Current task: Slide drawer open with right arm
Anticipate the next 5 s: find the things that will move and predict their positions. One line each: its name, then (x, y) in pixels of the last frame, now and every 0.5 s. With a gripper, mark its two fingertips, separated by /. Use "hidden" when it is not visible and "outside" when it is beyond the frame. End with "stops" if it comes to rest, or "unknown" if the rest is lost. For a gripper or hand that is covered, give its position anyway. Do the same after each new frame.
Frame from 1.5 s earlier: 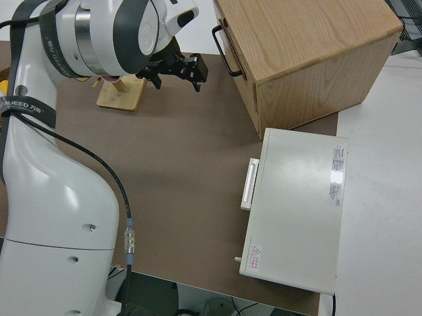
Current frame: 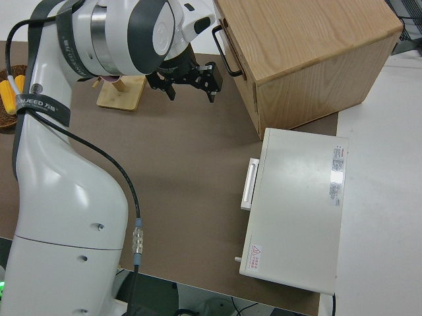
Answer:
wooden drawer with black handle: (280, 36) (280, 36) (280, 36) (280, 36) (280, 36) (280, 36) (280, 36) (280, 36) (276, 38) (266, 42) (248, 49)
small green carton: hidden hidden hidden hidden hidden hidden hidden hidden hidden (254, 61) (241, 66)
robot's right gripper: (211, 99)/(175, 100) (205, 82)/(178, 95) (199, 60)/(186, 82) (203, 44)/(198, 70) (205, 38)/(207, 64) (206, 36)/(212, 61) (218, 34)/(224, 57) (225, 36)/(229, 54) (228, 46)/(228, 50) (217, 51)/(218, 55) (193, 60)/(194, 64)

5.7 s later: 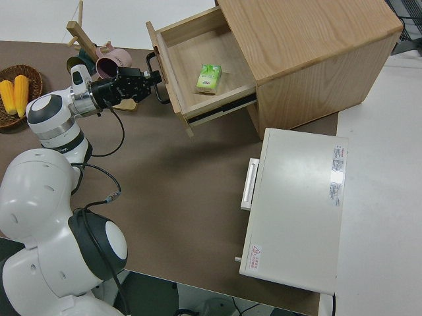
wooden drawer with black handle: (215, 63) (195, 71) (192, 72) stops
small green carton: (208, 79) (189, 88) (186, 89) stops
robot's right gripper: (159, 75)/(160, 78) (141, 83)/(143, 86) (137, 85)/(139, 88) (137, 86)/(140, 90) (131, 85)/(140, 100) (126, 87)/(135, 103) (109, 74)/(114, 93) (109, 73)/(101, 90) (131, 84)/(107, 90) (151, 86)/(119, 85) (189, 94)/(155, 91)

